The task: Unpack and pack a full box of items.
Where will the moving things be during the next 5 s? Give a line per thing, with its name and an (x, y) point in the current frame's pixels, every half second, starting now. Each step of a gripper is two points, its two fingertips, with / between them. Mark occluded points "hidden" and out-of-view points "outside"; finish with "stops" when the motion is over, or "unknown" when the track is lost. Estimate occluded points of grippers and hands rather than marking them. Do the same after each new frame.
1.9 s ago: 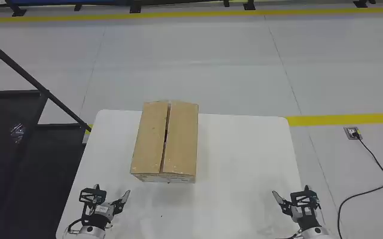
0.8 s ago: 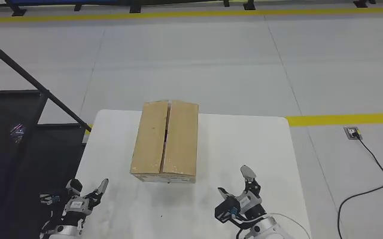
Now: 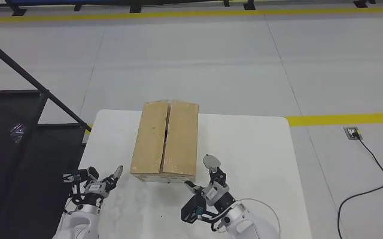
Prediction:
brown cardboard box: (165, 142) (165, 142) (167, 142) (173, 143) (174, 143) (176, 143) (177, 143) (179, 143) (181, 143) (183, 142) (185, 142)
robot's left gripper: (90, 169)/(123, 166) (97, 165)/(132, 163) (103, 167)/(138, 166) (111, 166)/(146, 168) (113, 166)/(147, 169) (115, 166)/(149, 170) (123, 165)/(157, 171) (132, 166)/(165, 174) (143, 166)/(176, 178) (151, 168)/(183, 183) (163, 168)/(195, 186)
robot's right gripper: (185, 184)/(209, 154) (185, 184)/(209, 154) (185, 184)/(209, 154) (185, 184)/(209, 154) (185, 184)/(209, 154) (188, 187)/(210, 158) (197, 173)/(219, 150) (199, 164)/(222, 143) (207, 165)/(235, 145) (209, 181)/(239, 158) (211, 183)/(246, 160)

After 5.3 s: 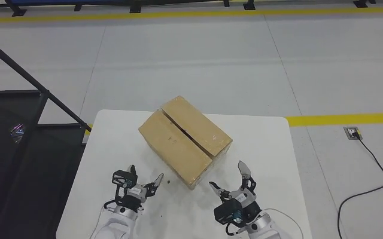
brown cardboard box: (185, 142) (185, 142) (185, 142) (186, 139) (188, 137) (189, 137) (190, 137) (190, 137) (192, 138) (193, 140) (194, 140)
robot's left gripper: (131, 166)/(165, 175) (84, 171)/(118, 166) (84, 168)/(117, 162) (85, 165)/(118, 158) (88, 161)/(121, 156) (89, 160)/(122, 155) (100, 141)/(129, 137) (121, 129)/(148, 129) (125, 132)/(152, 135) (128, 138)/(156, 145) (131, 144)/(158, 153)
robot's right gripper: (209, 184)/(243, 161) (194, 190)/(228, 167) (185, 192)/(216, 170) (191, 182)/(225, 167) (204, 175)/(239, 163) (217, 172)/(255, 166) (224, 169)/(261, 166) (232, 170)/(260, 168) (241, 164)/(260, 166) (244, 161)/(258, 164) (248, 157)/(254, 160)

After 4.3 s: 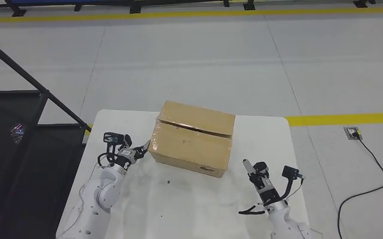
robot's left gripper: (127, 136)/(154, 142) (130, 142)/(158, 150) (126, 144)/(154, 151) (114, 149)/(141, 150) (118, 140)/(148, 142) (131, 128)/(161, 135) (130, 123)/(160, 128) (127, 127)/(157, 132) (133, 124)/(163, 129) (127, 122)/(158, 124) (113, 131)/(145, 131)
robot's right gripper: (244, 161)/(258, 164) (246, 159)/(255, 162) (249, 154)/(254, 158) (249, 135)/(249, 141) (247, 135)/(241, 139) (257, 145)/(251, 146) (260, 147)/(254, 147) (259, 147)/(253, 148) (264, 149)/(256, 150) stops

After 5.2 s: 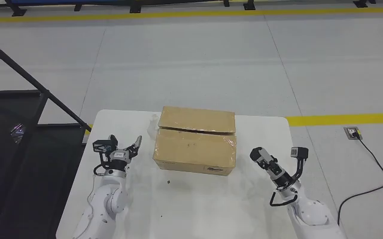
robot's left gripper: (110, 136)/(143, 137) (129, 135)/(160, 141) (123, 127)/(155, 129) (105, 130)/(140, 128) (98, 137)/(133, 136) (109, 140)/(143, 143) (126, 140)/(159, 147) (133, 143)/(166, 152) (115, 148)/(150, 150) (100, 150)/(136, 149) (99, 148)/(135, 147)
robot's right gripper: (261, 150)/(254, 150) (263, 153)/(256, 153) (269, 156)/(260, 157) (265, 153)/(257, 154) (264, 151)/(256, 152) (264, 152)/(255, 153) (255, 151)/(253, 156) (261, 147)/(254, 151) (254, 126)/(251, 134) (242, 125)/(240, 134) (252, 129)/(243, 135)

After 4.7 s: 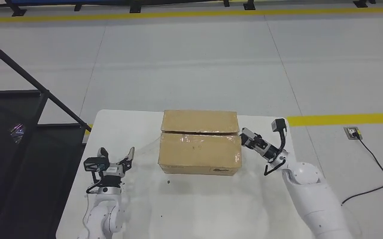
brown cardboard box: (200, 142) (200, 142) (200, 143) (200, 144) (200, 147) (200, 150) (200, 150) (200, 150) (200, 145) (199, 144) (197, 149)
robot's left gripper: (99, 149)/(135, 148) (99, 149)/(135, 147) (99, 149)/(136, 148) (109, 149)/(144, 155) (130, 161)/(162, 182) (131, 160)/(162, 178) (131, 160)/(163, 178) (131, 160)/(163, 178) (134, 161)/(165, 179) (132, 161)/(163, 178) (124, 159)/(156, 174)
robot's right gripper: (244, 129)/(240, 136) (251, 128)/(240, 136) (263, 137)/(241, 143) (260, 172)/(240, 170) (237, 186)/(231, 180) (242, 141)/(231, 149) (240, 127)/(230, 141) (238, 102)/(229, 120) (225, 80)/(227, 98) (221, 78)/(227, 100) (216, 84)/(223, 106)

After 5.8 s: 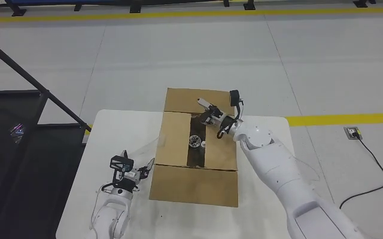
robot's left gripper: (122, 151)/(156, 159) (128, 152)/(161, 162) (117, 154)/(152, 162) (113, 157)/(149, 166) (125, 158)/(161, 175) (122, 146)/(160, 157) (97, 149)/(137, 152) (96, 156)/(133, 157) (91, 152)/(130, 153) (102, 137)/(146, 148) (166, 136)/(198, 148)
robot's right gripper: (199, 99)/(202, 116) (193, 118)/(196, 132) (180, 126)/(189, 140) (176, 121)/(184, 137) (169, 112)/(172, 130) (161, 120)/(163, 132) (183, 119)/(179, 128) (197, 126)/(189, 131) (200, 133)/(190, 133) (220, 145)/(211, 136) (266, 157)/(250, 142)

